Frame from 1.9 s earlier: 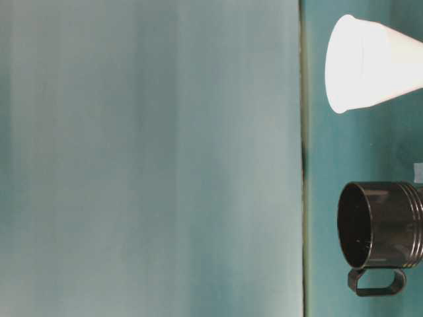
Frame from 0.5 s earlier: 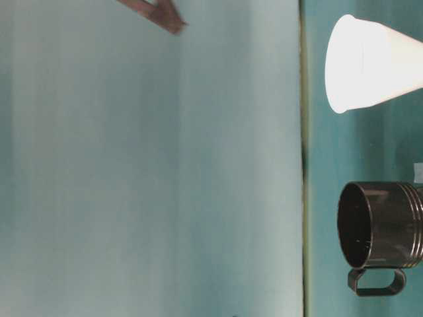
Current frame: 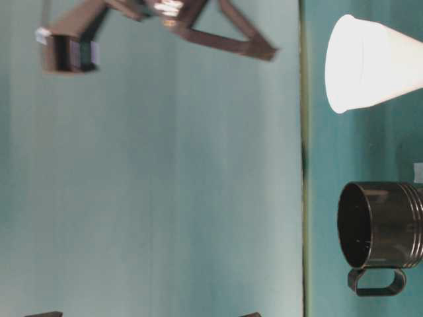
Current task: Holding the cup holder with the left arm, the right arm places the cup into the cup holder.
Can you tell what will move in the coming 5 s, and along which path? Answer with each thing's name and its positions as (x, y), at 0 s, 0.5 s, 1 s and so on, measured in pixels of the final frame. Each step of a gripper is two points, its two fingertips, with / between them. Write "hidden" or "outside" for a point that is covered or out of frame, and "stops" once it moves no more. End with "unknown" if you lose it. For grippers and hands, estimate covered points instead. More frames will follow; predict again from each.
white paper cup: (375, 64) (375, 64) (375, 64) (375, 64) (375, 64) (375, 64) (375, 62) (374, 59) (365, 59) (348, 58) (295, 73)
black cup holder with handle: (387, 230) (387, 230) (387, 230) (387, 230) (387, 230) (387, 230) (385, 227) (383, 223) (370, 219) (363, 215) (358, 198)
robot's left gripper: outside (256, 314)/(257, 316) (276, 289)/(299, 314) (320, 280)/(356, 305) (346, 274)/(386, 295) (361, 265)/(404, 283) (367, 267)/(402, 282) (371, 263)/(380, 266) (359, 260)/(368, 263) (353, 259)/(362, 263) (336, 239)/(344, 243)
robot's right gripper: (276, 60)/(276, 60) (307, 61)/(307, 61) (310, 60)/(292, 57) (318, 64)/(296, 59) (356, 64)/(328, 59) (375, 63)/(344, 58) (371, 65)/(346, 60) (359, 69)/(354, 68) (344, 70)/(343, 69) (327, 69)/(326, 68) (271, 77)/(271, 76)

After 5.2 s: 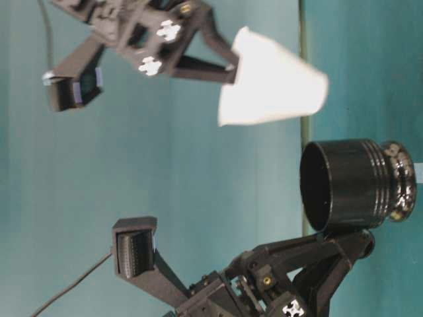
white paper cup: (269, 83) (219, 107) (237, 113) (287, 117) (315, 120) (322, 121) (322, 123) (324, 124) (325, 125) (335, 129) (347, 129)
black cup holder with handle: (355, 189) (356, 156) (349, 129) (351, 129) (356, 130) (361, 131) (360, 131) (359, 130) (358, 129) (370, 134) (383, 133)
robot's left gripper: (342, 234)/(351, 238) (345, 203)/(354, 206) (336, 176)/(345, 178) (335, 176)/(344, 178) (336, 176)/(345, 178) (339, 177)/(348, 179) (338, 177)/(348, 179) (339, 176)/(349, 179) (338, 177)/(348, 179) (355, 183)/(365, 185) (377, 184)/(387, 186)
robot's right gripper: (249, 86)/(249, 85) (203, 106)/(204, 105) (219, 115)/(220, 114) (273, 119)/(273, 118) (295, 123)/(294, 122) (300, 124)/(299, 123) (304, 132)/(297, 118) (298, 135)/(288, 111) (290, 135)/(282, 112) (281, 123)/(275, 101) (281, 108)/(275, 89)

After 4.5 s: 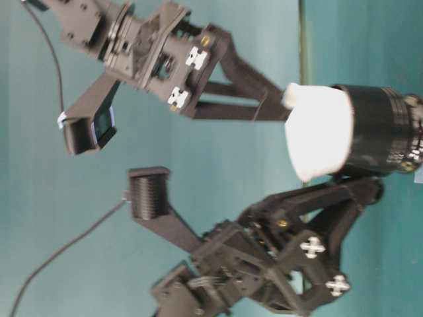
white paper cup: (336, 129) (348, 129) (357, 129) (360, 131) stops
black cup holder with handle: (371, 134) (384, 133) (394, 133) stops
robot's left gripper: (356, 183)/(366, 185) (377, 184)/(388, 186) (377, 180)/(388, 182) (368, 180)/(402, 185) (364, 179)/(407, 186) (366, 180)/(408, 188) (350, 201)/(389, 213) (335, 211)/(372, 225) (332, 214)/(368, 228) stops
robot's right gripper: (282, 121)/(275, 100) (281, 107)/(275, 89) (278, 107)/(273, 89) (280, 109)/(275, 90) (281, 108)/(276, 90) (281, 108)/(275, 90) (283, 102)/(277, 85) (276, 78)/(272, 65) (252, 67)/(254, 57) (249, 49)/(247, 49) (238, 52)/(238, 53)

